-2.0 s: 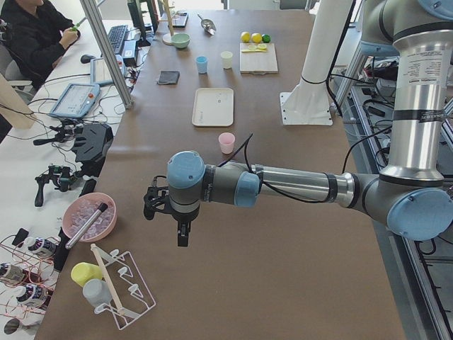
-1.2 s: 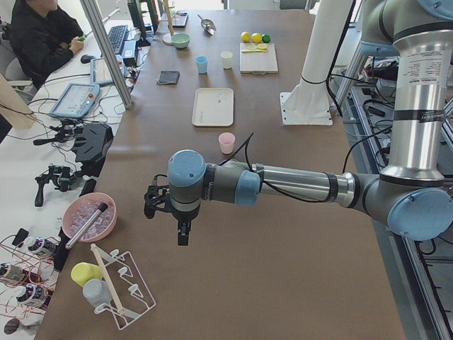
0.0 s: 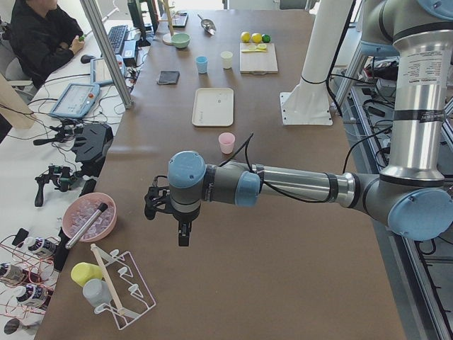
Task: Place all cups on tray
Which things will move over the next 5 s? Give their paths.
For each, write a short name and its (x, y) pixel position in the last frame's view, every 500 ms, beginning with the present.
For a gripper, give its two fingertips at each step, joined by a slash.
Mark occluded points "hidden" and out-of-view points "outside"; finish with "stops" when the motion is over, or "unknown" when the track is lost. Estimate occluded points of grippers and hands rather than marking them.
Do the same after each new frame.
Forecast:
robot's left gripper: (184, 241)/(187, 214) (185, 241)/(187, 215) (185, 242)/(188, 215) (185, 242)/(188, 215) (185, 242)/(188, 215) (182, 234)/(186, 208) (181, 231)/(186, 206) (179, 228)/(185, 205) (175, 227)/(182, 204) stops
robot's right gripper: (224, 5)/(224, 0) (224, 5)/(224, 0) (224, 5)/(225, 0) (224, 5)/outside (223, 4)/outside (219, 15)/(218, 10) (217, 33)/(216, 29) (221, 49)/(221, 43) (226, 52)/(226, 47) (228, 56)/(228, 50) (228, 58)/(228, 52)

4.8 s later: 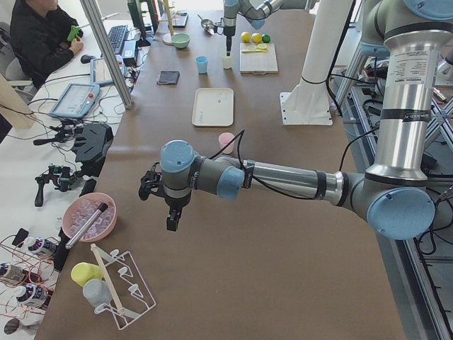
cream cup: (226, 59) (226, 61) (226, 62) (225, 70) (224, 79) (223, 85) (224, 88) (224, 89) (224, 89) hidden hidden
robot's left gripper: (174, 227)/(182, 203) (174, 226)/(181, 203) (174, 226)/(181, 203) (174, 226)/(181, 202) (173, 225)/(181, 202) (173, 224)/(180, 201) (171, 222)/(179, 199) (168, 218)/(175, 195) (178, 191)/(182, 170) (205, 157)/(206, 139) (218, 145)/(218, 130)
robot's right gripper: (228, 57)/(228, 51) (227, 59)/(227, 54) (226, 59)/(226, 59) (221, 58)/(221, 57) (221, 72)/(221, 72) (222, 83)/(222, 82) (223, 85)/(223, 85) (223, 87)/(223, 84) (219, 77)/(220, 70) (213, 61)/(215, 53) (209, 51)/(211, 44)

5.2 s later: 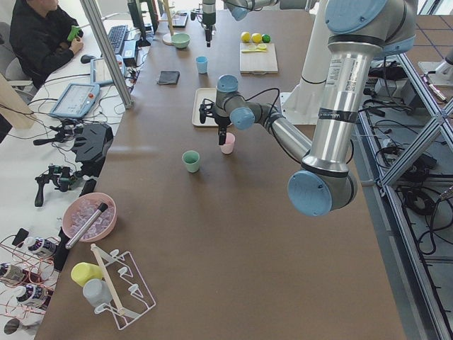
pink cup: (226, 142) (226, 142) (226, 142) (226, 140) (226, 133) (225, 126) (224, 119) (223, 112) stops
robot's left gripper: (221, 145)/(221, 130) (221, 150)/(222, 137) (222, 153)/(223, 139) (224, 153)/(224, 143) (225, 147)/(225, 146) (223, 125)/(222, 124) (219, 113)/(219, 113) (222, 115)/(222, 115) (222, 116)/(222, 108) (216, 115)/(215, 101) (210, 116)/(209, 102)
robot's right gripper: (209, 49)/(210, 42) (208, 47)/(210, 40) (207, 45)/(209, 39) (207, 44)/(209, 38) (207, 43)/(209, 37) (207, 42)/(209, 35) (207, 42)/(209, 36) (207, 42)/(208, 36) (206, 41)/(207, 35) (200, 45)/(201, 37) (201, 59)/(200, 51)

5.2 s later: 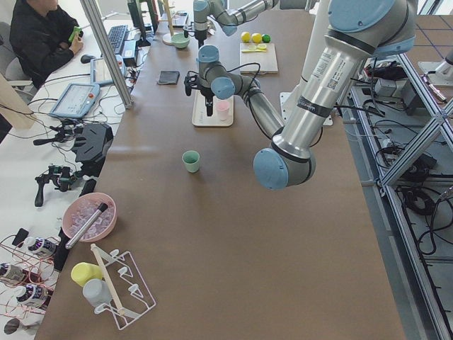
blue cup: (202, 64) (202, 64) (202, 64) hidden hidden hidden hidden hidden hidden hidden (203, 89)
robot's left gripper: (209, 116)/(208, 102) (209, 117)/(208, 102) (209, 116)/(208, 102) (208, 116)/(208, 101) (204, 119)/(204, 104) (196, 130)/(199, 115) (195, 133)/(197, 118) (195, 134)/(197, 119) (192, 146)/(196, 130) (183, 163)/(188, 147) (180, 173)/(186, 157)
robot's right gripper: (202, 61)/(201, 53) (202, 63)/(201, 55) (201, 63)/(201, 60) (201, 56)/(201, 56) (202, 58)/(202, 58) (201, 76)/(201, 75) (203, 85)/(203, 85) (203, 86)/(203, 85) (199, 77)/(201, 71) (201, 66)/(204, 60) (201, 60)/(203, 53)

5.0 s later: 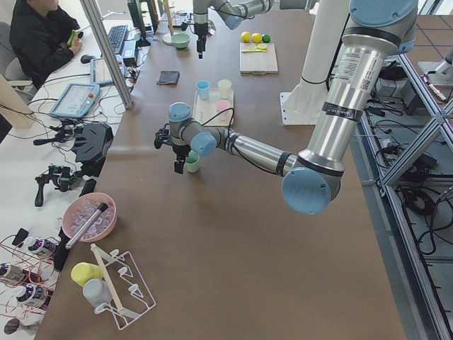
green cup: (191, 161) (191, 160) (191, 160) (191, 139) (192, 114) (201, 110) (205, 110) (203, 111) stops
robot's left gripper: (181, 173)/(186, 157) (184, 173)/(189, 158) (187, 168)/(188, 164) (186, 151)/(186, 150) (189, 120)/(189, 120) (203, 111)/(203, 111) (206, 114)/(206, 113) (202, 115)/(202, 115) (199, 114)/(199, 111) (190, 118)/(192, 103) (170, 138)/(175, 121)
robot's right gripper: (201, 60)/(203, 53) (200, 59)/(203, 52) (199, 56)/(202, 50) (199, 55)/(202, 48) (200, 52)/(202, 45) (200, 49)/(203, 42) (201, 47)/(203, 40) (201, 47)/(203, 40) (201, 47)/(203, 40) (203, 40)/(204, 34) (214, 25)/(213, 18)

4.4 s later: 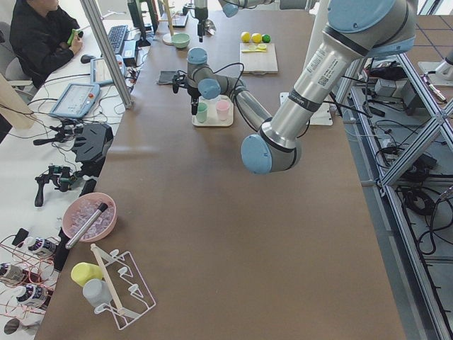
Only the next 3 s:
robot's left gripper: (194, 115)/(195, 104) (178, 129)/(181, 113) (158, 178)/(165, 159) (170, 222)/(172, 199) (179, 233)/(180, 209) (180, 237)/(180, 213) (181, 238)/(181, 214)
robot's right gripper: (201, 43)/(203, 37) (211, 30)/(211, 24) (220, 13)/(220, 7) (225, 8)/(224, 2) stops

